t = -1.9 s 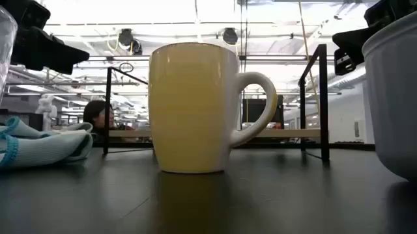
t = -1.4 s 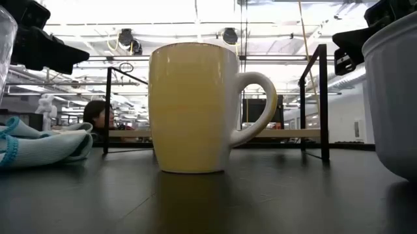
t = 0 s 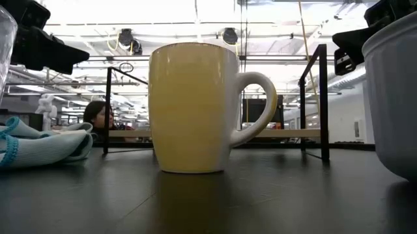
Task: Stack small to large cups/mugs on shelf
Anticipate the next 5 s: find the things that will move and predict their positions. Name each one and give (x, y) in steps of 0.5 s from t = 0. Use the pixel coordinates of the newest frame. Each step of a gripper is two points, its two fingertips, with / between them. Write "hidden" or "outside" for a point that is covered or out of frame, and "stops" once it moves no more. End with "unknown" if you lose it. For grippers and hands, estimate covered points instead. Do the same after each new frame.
left gripper: (89, 56)/(85, 57) (89, 53)/(85, 54) (90, 42)/(86, 44) (87, 25)/(84, 28) (82, 9)/(78, 11) (78, 0)/(72, 0) (74, 0)/(68, 0) (70, 0)/(64, 0) outside outside outside
right gripper: (332, 38)/(336, 40) (332, 38)/(336, 40) (332, 38)/(336, 40) (332, 37)/(336, 40) (332, 36)/(336, 38) (333, 31)/(336, 34) (333, 24)/(337, 27) (334, 19)/(338, 22) (334, 19)/(337, 22) stops

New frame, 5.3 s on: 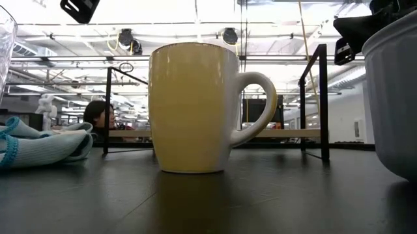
left gripper: outside outside outside outside outside outside outside (0, 10)/(20, 22) (0, 52)/(5, 65) (0, 64)/(12, 73) (0, 56)/(4, 63)

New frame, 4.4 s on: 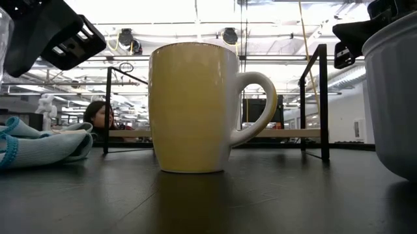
clear glass cup with white filling: (2, 52) hidden hidden (4, 37) (18, 44) (33, 39) (37, 30) (31, 31) (28, 35) (29, 39) (30, 42)
left gripper: (0, 65)/(13, 75) (0, 58)/(6, 65) (0, 48)/(3, 55) (4, 27)/(18, 41) (34, 5)/(51, 12) (64, 12)/(67, 11) (64, 11)/(58, 8) (51, 4)/(43, 2) (39, 0)/(32, 0) (33, 0)/(26, 0) (27, 0)/(20, 0)

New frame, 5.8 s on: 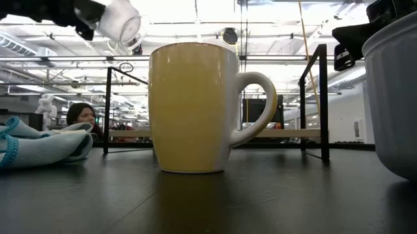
clear glass cup with white filling: (112, 18) (148, 19) (170, 27) (171, 50) (168, 73) (166, 89) (163, 94) (162, 96) (164, 103) (167, 105) (168, 107)
left gripper: (106, 8)/(95, 21) (146, 13)/(134, 20) (171, 24)/(158, 27) (170, 45)/(157, 47) (165, 61)/(153, 62) (161, 73)/(150, 71) (159, 77)/(148, 74) (157, 79)/(147, 76) (159, 86)/(148, 80) (162, 87)/(150, 82) (162, 90)/(149, 84)

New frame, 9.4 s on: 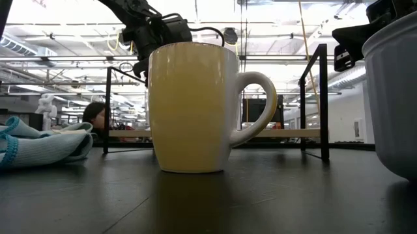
left gripper: (163, 92)/(148, 88) (164, 89)/(149, 86) (165, 87)/(150, 84) (167, 84)/(150, 83) (162, 68)/(150, 69) (126, 32)/(114, 32) (94, 15)/(85, 17) (94, 25)/(84, 27) (98, 44)/(90, 46) (99, 60)/(93, 62) (93, 65)/(88, 67)

